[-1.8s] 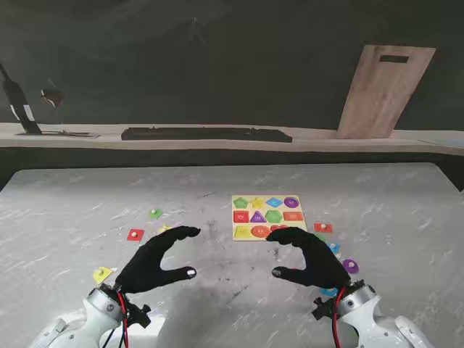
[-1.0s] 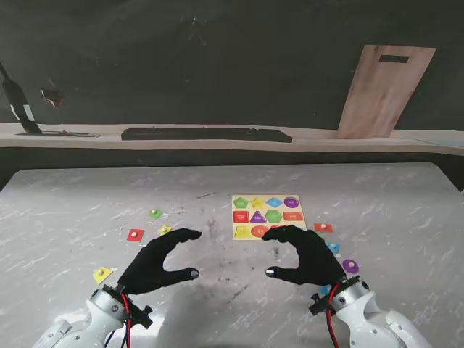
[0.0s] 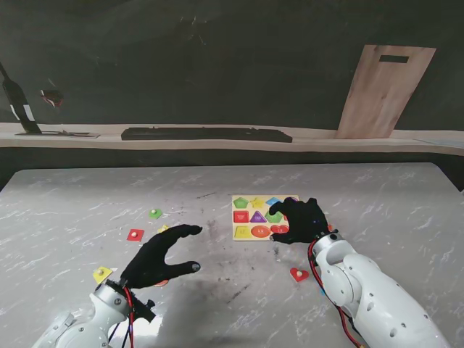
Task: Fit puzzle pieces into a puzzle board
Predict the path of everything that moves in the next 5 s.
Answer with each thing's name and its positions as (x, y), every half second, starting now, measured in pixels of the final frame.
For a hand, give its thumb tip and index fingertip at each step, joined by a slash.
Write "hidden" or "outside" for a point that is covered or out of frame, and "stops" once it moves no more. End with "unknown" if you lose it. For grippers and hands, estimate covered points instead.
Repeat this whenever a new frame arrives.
wooden shape puzzle board: (269, 217) (269, 217) (269, 217) (269, 217) (268, 217) (263, 224) (251, 237) (251, 239) (252, 240) (251, 242) (250, 245)
left hand: (199, 267)/(202, 229) (199, 265)/(200, 228) (198, 263)/(198, 227) (197, 261)/(198, 226) (197, 260)/(198, 225) (199, 262)/(199, 229) (205, 270)/(203, 242) (219, 266)/(217, 241) (231, 264)/(228, 240) (224, 263)/(226, 241) (217, 263)/(224, 241)
right hand: (271, 238)/(270, 212) (268, 233)/(265, 207) (264, 229)/(261, 205) (259, 230)/(256, 213) (253, 232)/(250, 220) (248, 238)/(245, 226) (237, 251)/(233, 240) (238, 252)/(232, 242) (239, 253)/(231, 244) (238, 256)/(233, 248) (242, 260)/(238, 250)

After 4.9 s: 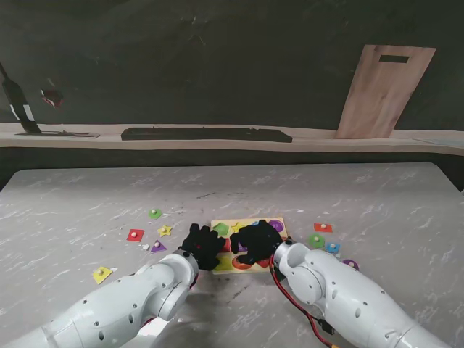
wooden shape puzzle board: (251, 244) (248, 249) (246, 251) (242, 251) (235, 254) (229, 256) (225, 258) (225, 260) (227, 262) (226, 265) (225, 267)
left hand: (218, 262)/(225, 241) (214, 263)/(221, 241) (211, 263)/(218, 241) (207, 266)/(214, 244) (198, 272)/(206, 248) (192, 276)/(200, 252) (189, 280)/(197, 255) (189, 282)/(197, 258) (189, 285)/(198, 260) (189, 288)/(197, 262) (188, 291)/(196, 265)
right hand: (238, 259)/(234, 251) (261, 264)/(255, 249) (277, 268)/(270, 251) (271, 267)/(266, 256) (262, 266)/(258, 257) (256, 270)/(251, 262) (253, 274)/(248, 267) (253, 278)/(248, 270) (254, 283)/(248, 275) stops

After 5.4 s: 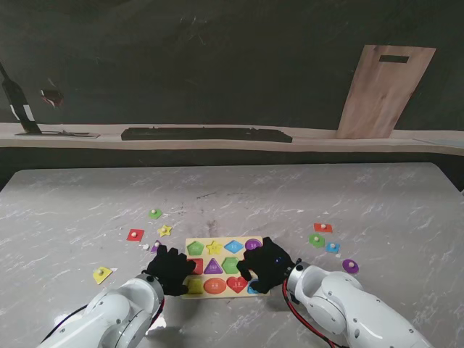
red heart piece: hidden hidden hidden hidden hidden (299, 277) (299, 277) (299, 277) (292, 273) (280, 268) (265, 272)
left hand: (188, 290)/(195, 265) (191, 288)/(193, 265) (193, 284)/(192, 260) (195, 277)/(190, 252) (189, 273)/(184, 245) (194, 276)/(191, 249) stops
right hand: (252, 285)/(247, 278) (252, 284)/(247, 278) (250, 278)/(244, 269) (257, 272)/(250, 258) (283, 274)/(271, 255) (306, 276)/(290, 262) (305, 276)/(292, 268) (303, 276)/(294, 271) (295, 273)/(289, 269) (283, 268)/(278, 263) (269, 271)/(264, 266)

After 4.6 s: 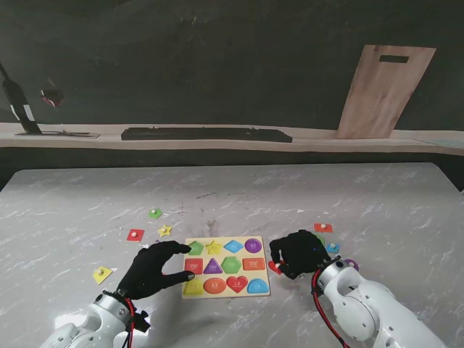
red heart piece: (278, 267) (262, 273) (245, 279) (236, 283) stops
right hand: (281, 268)/(276, 262) (265, 273)/(260, 267) (249, 278)/(245, 272) (239, 281)/(235, 275) (238, 283)/(234, 276) (237, 285)/(232, 278) (237, 287)/(230, 275) (255, 281)/(250, 262) (294, 276)/(292, 260) (326, 289)/(327, 277) (329, 292)/(330, 282)

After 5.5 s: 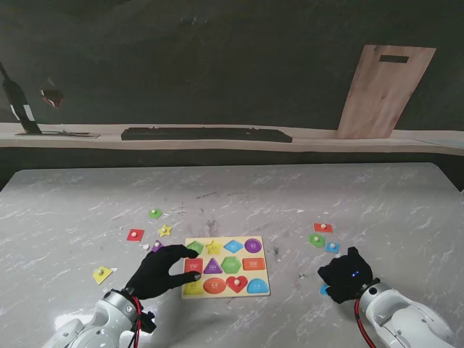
blue semicircle piece: (330, 290) (330, 289) (317, 284) (280, 280) (263, 282) (259, 285) stops
right hand: (328, 291)/(328, 283) (327, 290)/(328, 282) (314, 285)/(314, 277) (278, 280)/(278, 273) (261, 280)/(260, 272) (256, 283)/(256, 276) (255, 286)/(254, 279) (255, 288)/(255, 279) (253, 292)/(255, 277) (262, 288)/(263, 267) (290, 279)/(291, 261)

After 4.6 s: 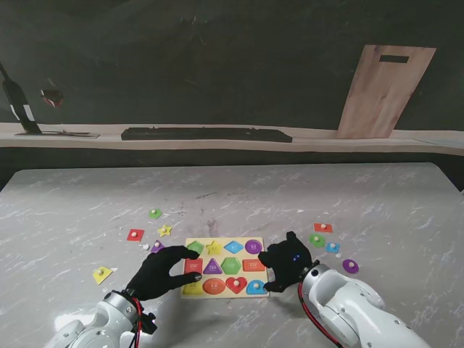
purple circle piece: (350, 266) (350, 266) (350, 266) (350, 266) (350, 266) (341, 263) (318, 255) (295, 248) (274, 244) (256, 242) (253, 244)
right hand: (265, 286)/(265, 265) (297, 277)/(299, 260) (329, 267)/(332, 255) (346, 264)/(350, 255) (348, 265)/(351, 258) (339, 262)/(341, 256) (316, 255)/(317, 248) (294, 248)/(293, 240) (272, 244)/(271, 236) (254, 241)/(253, 234) (252, 243)/(251, 236)

